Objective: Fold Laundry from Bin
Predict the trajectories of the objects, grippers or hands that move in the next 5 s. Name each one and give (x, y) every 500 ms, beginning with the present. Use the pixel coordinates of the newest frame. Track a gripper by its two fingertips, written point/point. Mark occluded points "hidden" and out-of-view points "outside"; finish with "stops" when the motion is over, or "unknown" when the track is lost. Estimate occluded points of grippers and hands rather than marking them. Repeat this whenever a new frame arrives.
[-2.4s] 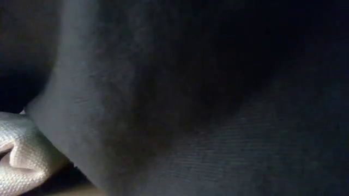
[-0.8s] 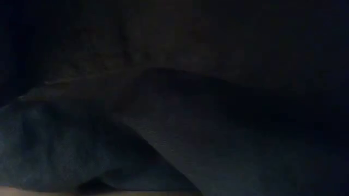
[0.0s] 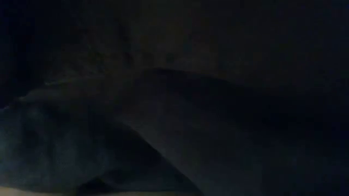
robot's left gripper: (133, 117)/(137, 115) (115, 119)/(118, 119) (109, 87)/(111, 85) (115, 67)/(116, 63) (121, 64)/(123, 58) (127, 61)/(130, 55) (132, 57)/(136, 51) (119, 56)/(122, 49) (118, 55)/(121, 48) (114, 52)/(118, 44) (89, 6)/outside
robot's right gripper: (276, 130)/(276, 130) (271, 110)/(273, 111) (319, 80)/(320, 86) (336, 118)/(333, 118) (326, 115)/(322, 116) (326, 68)/(326, 68) (293, 79)/(294, 82) (340, 80)/(339, 94) (314, 117)/(312, 124) outside outside

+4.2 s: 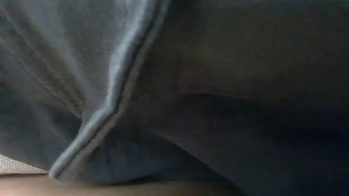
gray cargo shorts: (179, 93) (179, 93) (178, 94) (178, 94) (178, 94) (178, 95) (178, 95) (178, 101) (181, 86) (186, 73) (191, 79)
white folded towel: (27, 148) (27, 148) (27, 148) (27, 148) (27, 148) (27, 148) (27, 148) (27, 148) (30, 144) (33, 142) (33, 142)
robot's left gripper: (118, 55)/(121, 48) (108, 53)/(110, 44) outside outside outside outside outside outside outside outside (64, 38)/(63, 38)
robot's right gripper: (335, 119)/(334, 120) outside outside outside outside outside outside outside outside outside (318, 13)/(318, 14)

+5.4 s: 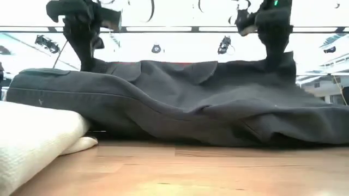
gray cargo shorts: (187, 106) (182, 111) (179, 113) (179, 113) (179, 113) (178, 113) (183, 117) (205, 125) (210, 127) (210, 127) (208, 130)
white folded towel: (34, 142) (33, 143) (33, 144) (33, 144) (32, 142) (31, 136) (21, 132) (17, 133) stops
robot's left gripper: (88, 69)/(88, 69) (99, 96)/(99, 95) (94, 77)/(98, 74) (158, 23)/(161, 10) (117, 36)/(128, 12) outside outside outside (66, 28)/outside (103, 115)/(155, 80) (116, 148)/(164, 129)
robot's right gripper: (273, 69)/(273, 69) (264, 106)/(266, 106) (229, 62)/(237, 72) (205, 71)/(207, 78) (214, 89)/(213, 89) (218, 99)/(218, 100) (265, 123)/(265, 123) (315, 132)/(314, 133) (208, 48)/(206, 56) (199, 66)/(199, 80) (202, 100)/(201, 114)

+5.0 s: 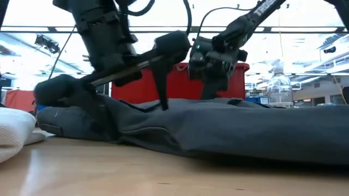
gray cargo shorts: (208, 130) (209, 131) (212, 134) (205, 137) (184, 113) (168, 80) (169, 69) (185, 87) (199, 88) (213, 103) (213, 103)
robot's left gripper: (116, 148)/(164, 129) (128, 145)/(155, 135) (119, 145)/(123, 144) (80, 142)/(111, 141) (104, 141)/(106, 142) (124, 62)/(126, 62) outside (162, 58)/(163, 56) (167, 21)/(169, 10) (124, 57)/(129, 39) (132, 72)/(156, 52)
robot's right gripper: (202, 100)/(201, 114) (205, 124)/(204, 137) (204, 119)/(204, 125) (173, 112)/(177, 131) (178, 127)/(178, 128) (185, 58)/(185, 59) (203, 9)/(203, 10) (273, 76)/(272, 78) (251, 48)/(251, 50) (309, 68)/(302, 83) (259, 53)/(266, 82)

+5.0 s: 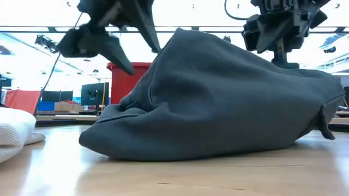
gray cargo shorts: (213, 103) (214, 107) (185, 107) (155, 107) (143, 112) (142, 112) (145, 112) (174, 101) (203, 89) (229, 82) (240, 91)
robot's left gripper: (132, 72)/(156, 52) (141, 111)/(167, 92) (170, 84)/(171, 83) (112, 86)/(112, 86) (108, 90)/(118, 87) (92, 98)/(109, 93) (90, 130)/(108, 120) (120, 117)/(121, 115) (152, 79)/(153, 77) (207, 59)/(208, 57) (221, 89)/(223, 88)
robot's right gripper: (259, 53)/(266, 82) (230, 88)/(238, 106) (218, 98)/(218, 99) (187, 96)/(187, 97) (183, 87)/(190, 99) (190, 91)/(206, 111) (172, 111)/(189, 133) (176, 121)/(177, 123) (211, 98)/(212, 99) (258, 79)/(260, 80) (273, 101)/(274, 101)

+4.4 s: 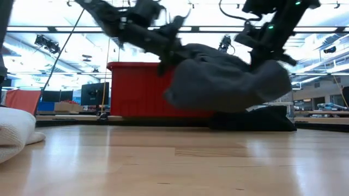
gray cargo shorts: (226, 81) (238, 89) (250, 98) (252, 103) (253, 104) (254, 106) (268, 105) (278, 104) stops
black folded garment: (252, 120) (251, 121) (250, 123) (250, 123) (250, 123) (248, 124) (260, 125) (268, 126) stops
red plastic bin: (178, 90) (178, 90) (178, 90) (178, 90) (178, 90) (178, 90) (178, 90) (175, 90) (171, 90) (167, 89) (167, 90)
robot's left gripper: (195, 62)/(196, 61) (222, 84)/(223, 83) (215, 105)/(216, 104) (214, 106)/(217, 104) (211, 109)/(215, 106) (206, 89)/(210, 85) (195, 59)/(198, 56) (165, 57)/(168, 54) (148, 76)/(155, 73) (132, 96)/(138, 93) (143, 86)/(149, 85)
robot's right gripper: (248, 81)/(249, 82) (273, 94)/(274, 94) (272, 95)/(283, 98) (236, 80)/(244, 84) (253, 60)/(258, 62) (225, 89)/(226, 90) (237, 119)/(237, 119) (224, 50)/(227, 55) (213, 52)/(221, 60) stops

